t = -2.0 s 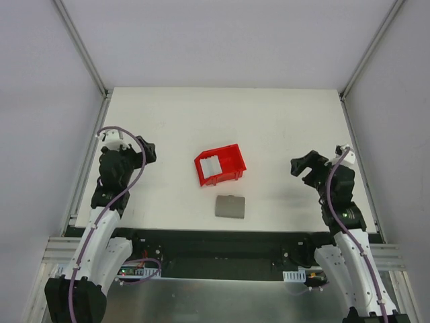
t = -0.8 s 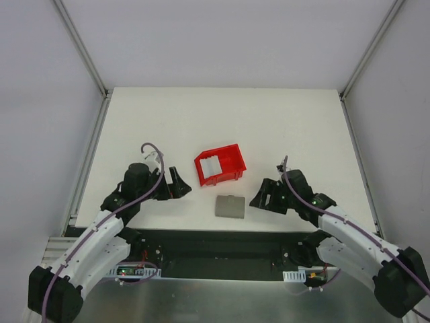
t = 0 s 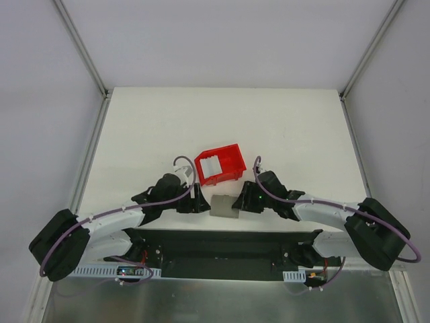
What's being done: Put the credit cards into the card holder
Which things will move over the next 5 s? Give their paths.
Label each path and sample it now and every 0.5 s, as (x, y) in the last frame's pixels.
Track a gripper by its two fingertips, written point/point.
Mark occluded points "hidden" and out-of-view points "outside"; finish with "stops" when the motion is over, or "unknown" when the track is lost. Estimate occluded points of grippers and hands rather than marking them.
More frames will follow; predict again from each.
grey card holder: (224, 207) (220, 206) (231, 201) (253, 194) hidden (243, 205) stops
red plastic bin: (220, 165) (220, 165) (220, 165) (220, 165) (220, 165) (220, 165) (221, 164) (224, 159) (225, 158) stops
stack of white cards: (211, 166) (211, 166) (211, 166) (211, 166) (211, 166) (211, 166) (212, 166) (215, 162) (215, 159) stops
robot's left gripper: (198, 207)/(210, 207) (209, 209)/(213, 209) (199, 203)/(213, 205) (177, 197)/(196, 196) (168, 197)/(189, 194) (174, 196)/(193, 193) (185, 187)/(200, 185) (192, 178)/(207, 177) (193, 171)/(207, 169) (193, 164)/(207, 163) (183, 176)/(199, 175)
robot's right gripper: (233, 206)/(239, 208) (226, 205)/(231, 206) (233, 199)/(233, 199) (258, 198)/(258, 198) (229, 209)/(235, 205) (232, 194)/(240, 193) (229, 191)/(237, 191) (226, 180)/(233, 181) (225, 176)/(233, 176) (222, 174)/(230, 174) (244, 197)/(257, 200)

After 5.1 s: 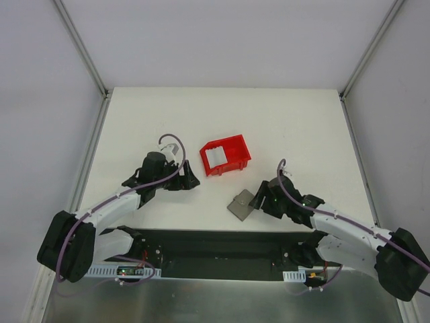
grey card holder: (243, 205) (237, 205) (229, 210) (229, 210) (219, 208) (209, 206) (210, 204) (211, 203) (209, 203) (207, 203) (210, 204)
robot's left gripper: (184, 181)/(199, 181) (184, 187)/(199, 188) (184, 192)/(198, 193) (189, 200)/(203, 202) (197, 197)/(210, 200) (191, 198)/(205, 200) (195, 203)/(204, 204) (200, 218)/(208, 219) (192, 188)/(206, 189) (202, 199)/(208, 199) (205, 203)/(205, 203)
robot's right gripper: (250, 204)/(263, 209) (246, 198)/(250, 200) (224, 193)/(228, 191) (234, 212)/(246, 211) (220, 203)/(226, 203) (216, 197)/(224, 195) (211, 209)/(221, 210) (220, 192)/(229, 193) (218, 207)/(229, 209) (211, 197)/(220, 201) (215, 198)/(223, 200)

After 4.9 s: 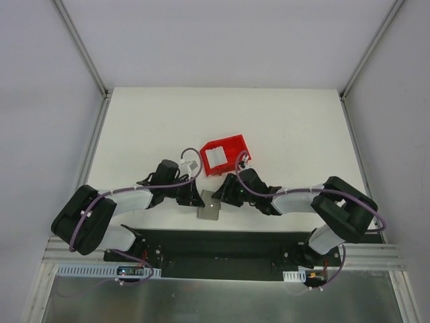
grey card holder: (210, 205) (215, 202) (216, 207) (214, 208) (212, 210) (210, 211) (207, 205) (204, 205) (203, 205) (203, 205) (200, 203)
robot's left gripper: (204, 204)/(205, 204) (212, 201)/(212, 201) (212, 204)/(212, 204) (211, 205)/(212, 205) (209, 206)/(209, 206) (206, 205)/(207, 205) (202, 200)/(202, 200) (196, 203)/(200, 202) (189, 196)/(198, 193) (187, 193)/(198, 192) (196, 198)/(209, 202)
robot's right gripper: (213, 196)/(220, 199) (218, 195)/(224, 193) (218, 202)/(223, 200) (218, 210)/(221, 208) (213, 213)/(214, 213) (212, 223)/(212, 223) (220, 228)/(222, 227) (218, 203)/(222, 203) (210, 198)/(212, 198) (219, 209)/(220, 209) (216, 206)/(217, 207)

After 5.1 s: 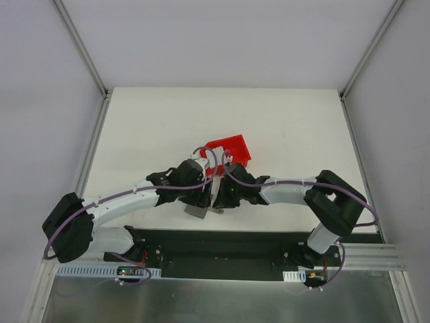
robot's left gripper: (197, 199)/(210, 204) (196, 199)/(209, 205) (193, 196)/(205, 202) (194, 198)/(204, 204) (197, 198)/(201, 201) (197, 194)/(200, 196) (196, 194)/(199, 196) (195, 193)/(197, 194) (194, 190)/(194, 190) (193, 189)/(193, 189) (189, 185)/(189, 185)

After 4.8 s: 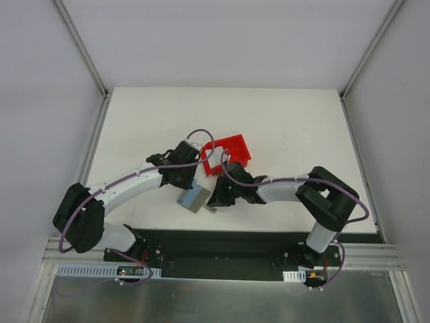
grey card holder: (193, 196) (198, 197) (196, 198) (195, 199) (198, 199) (198, 200) (197, 200) (194, 201) (203, 204) (207, 205) (208, 205)
robot's left gripper: (188, 185)/(189, 185) (196, 190)/(196, 190) (195, 192)/(195, 192) (194, 192)/(195, 192) (194, 191)/(194, 191) (190, 192)/(190, 192) (182, 194)/(184, 194) (177, 197)/(178, 197) (189, 202)/(190, 202) (193, 201)/(193, 201) (192, 201)/(194, 200)
robot's right gripper: (209, 204)/(210, 204) (218, 200)/(222, 200) (201, 187)/(203, 187) (197, 196)/(198, 196) (199, 200)/(200, 200) (207, 201)/(208, 201) (208, 202)/(208, 201) (209, 201)/(209, 201) (228, 200)/(229, 200) (213, 188)/(214, 188) (213, 204)/(214, 204)

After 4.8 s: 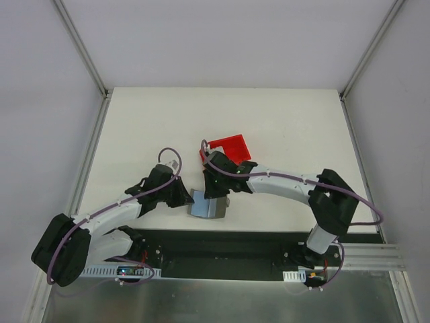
robot's right gripper: (206, 197)/(207, 196) (216, 205)/(217, 205) (217, 205)/(217, 205) (217, 204)/(218, 204) (217, 193)/(221, 192) (218, 157)/(229, 156) (212, 151)/(230, 151) (210, 155)/(229, 155) (210, 157)/(226, 157) (212, 155)/(223, 156) (215, 153)/(221, 153)

